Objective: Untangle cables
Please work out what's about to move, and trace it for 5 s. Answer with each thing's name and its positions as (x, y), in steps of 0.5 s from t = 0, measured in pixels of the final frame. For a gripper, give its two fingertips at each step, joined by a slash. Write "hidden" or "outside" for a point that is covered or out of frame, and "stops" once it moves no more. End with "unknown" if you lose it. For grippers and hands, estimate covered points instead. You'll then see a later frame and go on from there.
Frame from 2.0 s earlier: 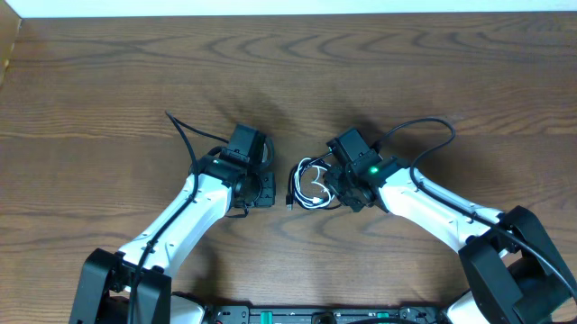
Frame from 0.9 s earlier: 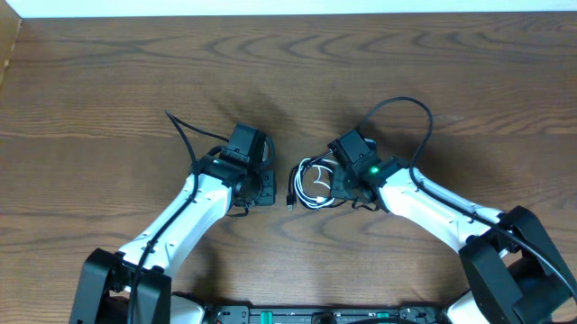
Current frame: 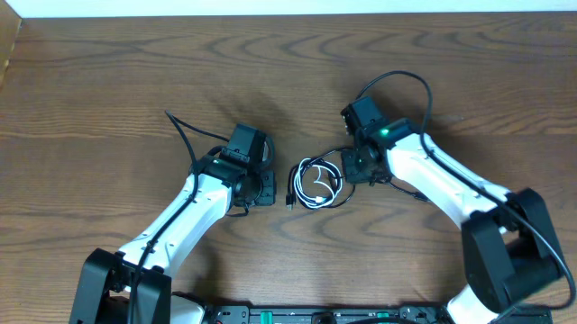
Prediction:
white cable: (316, 184) (308, 185) (297, 189) (292, 191) (292, 191) (295, 191) (295, 191) (290, 196) (297, 196) (307, 190) (307, 190)
black cable: (331, 180) (326, 181) (312, 185) (307, 187) (308, 187) (314, 185) (315, 185) (307, 189) (312, 188) (323, 182) (323, 182)
robot's left gripper: (260, 193)/(272, 193) (260, 193)/(272, 193) (262, 186)/(275, 186) (264, 191)/(276, 191) (265, 189)/(277, 189) (257, 199)/(273, 199) (254, 193)/(268, 193) (255, 190)/(269, 190) (258, 181)/(272, 181) (256, 178)/(268, 178) (255, 188)/(267, 188)
robot's right gripper: (356, 173)/(362, 172) (338, 180)/(342, 180) (322, 186)/(327, 185) (322, 188)/(336, 184) (346, 181)/(362, 175) (340, 156)/(359, 149) (305, 176)/(325, 171) (297, 200)/(310, 197) (310, 194)/(315, 193) (333, 178)/(338, 178) (350, 163)/(354, 164)

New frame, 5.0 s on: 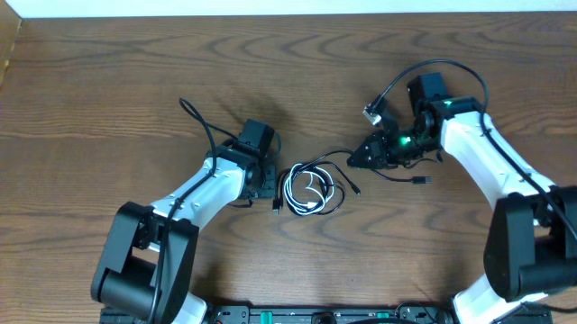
white cable: (307, 190) (307, 190) (307, 190) (307, 190) (307, 190) (319, 195) (319, 195) (319, 197) (321, 198) (327, 200) (330, 201)
black cable: (323, 182) (323, 182) (323, 182) (323, 182) (323, 182) (334, 184) (334, 184) (333, 185) (333, 186) (338, 189) (342, 191)
robot's left gripper: (255, 188)/(267, 188) (259, 185)/(271, 184) (261, 180)/(273, 180) (262, 178)/(274, 177) (268, 173)/(273, 173) (281, 204)/(285, 204) (273, 181)/(285, 179) (288, 191)/(301, 190) (287, 197)/(301, 195) (298, 188)/(315, 188) (303, 187)/(321, 189)
robot's right gripper: (350, 163)/(354, 164) (351, 164)/(355, 164) (351, 165)/(356, 165) (351, 165)/(356, 165) (351, 165)/(356, 165) (350, 167)/(356, 167) (341, 172)/(348, 172) (325, 187)/(335, 185) (322, 191)/(333, 189) (335, 170)/(345, 170) (337, 173)/(349, 173)

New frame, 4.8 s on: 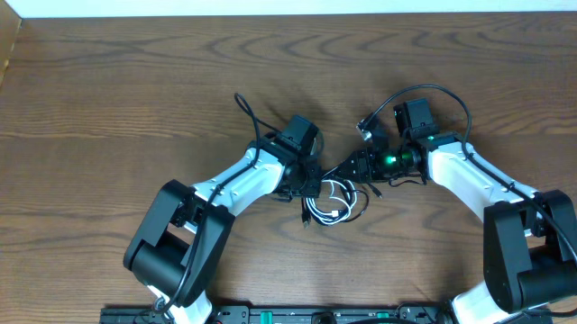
white cable: (330, 201) (331, 201) (330, 198) (328, 190) (326, 182) (330, 185) (332, 187) (320, 182) (325, 179) (326, 181) (326, 184)
black cable: (342, 191) (342, 191) (341, 188) (335, 180) (330, 173) (331, 173) (332, 173) (328, 167) (328, 162) stops
robot's left gripper: (304, 190)/(320, 191) (301, 183)/(320, 185) (312, 185)/(329, 188) (314, 179)/(316, 179) (305, 171)/(306, 171) (302, 170)/(303, 170) (319, 177)/(320, 177) (329, 180)/(338, 181) (314, 182)/(334, 185) (332, 181)/(337, 182) (330, 185)/(331, 186)
robot's right gripper: (337, 173)/(348, 173) (337, 173)/(349, 173) (351, 172)/(363, 175) (342, 164)/(349, 165) (334, 136)/(336, 139) (322, 151)/(326, 161) (315, 158)/(326, 166) (322, 159)/(322, 159) (331, 160)/(331, 160) (326, 160)/(326, 160) (335, 156)/(337, 158)

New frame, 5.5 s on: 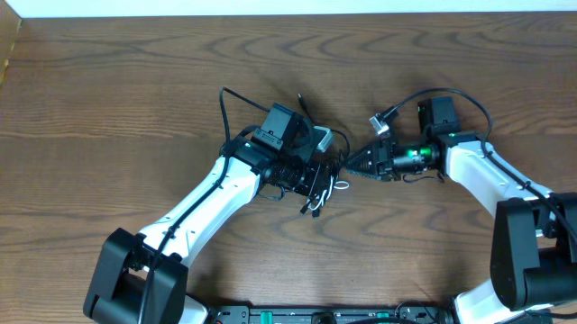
white cable: (327, 188) (329, 190) (333, 194) (315, 184) (303, 177) (324, 191) (323, 191) (322, 191) (319, 193) stops
black cable: (325, 166) (325, 167) (331, 175) (314, 165) (303, 157) (321, 171) stops
robot's left gripper: (329, 184)/(330, 185) (330, 187)/(331, 187) (309, 186)/(310, 187) (289, 192)/(291, 192) (291, 177)/(304, 176) (282, 177)/(302, 178) (285, 175)/(305, 175) (278, 189)/(301, 188) (275, 194)/(299, 195) (258, 193)/(282, 190) (248, 200)/(274, 199)
robot's right gripper: (344, 165)/(348, 168) (335, 169)/(341, 172) (359, 188)/(359, 188) (363, 190)/(370, 190) (360, 175)/(377, 175) (359, 173)/(376, 172) (353, 174)/(365, 173) (341, 175)/(353, 171) (330, 197)/(344, 193) (320, 194)/(334, 188) (315, 191)/(326, 184)

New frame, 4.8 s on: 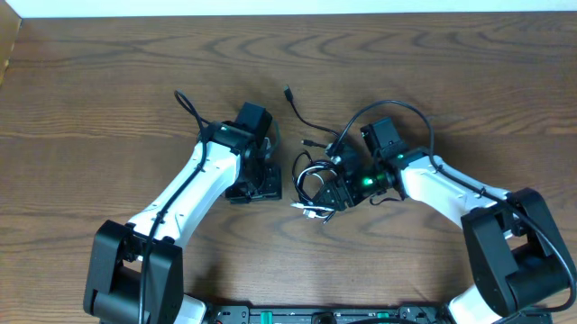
white cable: (316, 193) (315, 193) (316, 193) (320, 192) (326, 194) (331, 195) (332, 195) (340, 193) (343, 190) (337, 189) (328, 188)
black cable: (317, 169) (317, 169) (318, 169) (319, 170) (325, 172) (329, 174) (330, 174) (335, 174) (336, 174) (330, 172) (323, 170)
robot's left gripper: (255, 198)/(280, 197) (246, 199)/(272, 198) (248, 195)/(274, 194) (261, 170)/(286, 169) (278, 181)/(300, 181) (286, 189)/(308, 191) (287, 189)/(311, 190) (293, 193)/(316, 196) (288, 188)/(311, 193) (269, 180)/(295, 190) (265, 177)/(295, 186)
robot's right gripper: (315, 202)/(328, 194) (318, 205)/(329, 196) (304, 198)/(312, 191) (333, 182)/(351, 180) (355, 194)/(376, 194) (359, 198)/(380, 196) (358, 196)/(379, 195) (372, 197)/(396, 194) (374, 192)/(399, 185) (371, 194)/(383, 189) (353, 201)/(362, 197)

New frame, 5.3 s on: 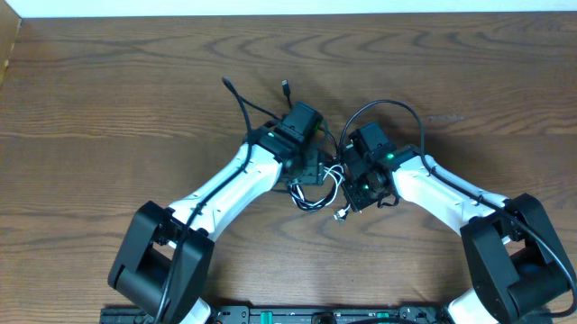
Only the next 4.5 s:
white cable: (323, 187) (323, 194) (319, 201) (316, 205) (311, 211) (306, 214) (308, 220) (319, 206) (331, 189) (334, 186)
black cable: (318, 168) (317, 175) (314, 182) (312, 186) (305, 191) (300, 194) (305, 201) (318, 187) (329, 175) (332, 176)
robot's left gripper: (287, 173)/(318, 175) (293, 189)/(321, 188) (286, 204)/(312, 208) (287, 207)/(307, 211) (280, 210)/(307, 217) (257, 222)/(286, 224) (276, 218)/(287, 218) (294, 189)/(295, 189) (319, 171)/(320, 171) (324, 165)/(325, 165)
robot's right gripper: (353, 197)/(353, 197) (352, 205)/(352, 205) (348, 205)/(348, 205) (343, 205)/(348, 201) (344, 191)/(353, 188) (347, 191)/(358, 189) (348, 192)/(359, 189) (350, 183)/(358, 182) (360, 167)/(365, 167) (355, 183)/(361, 184)

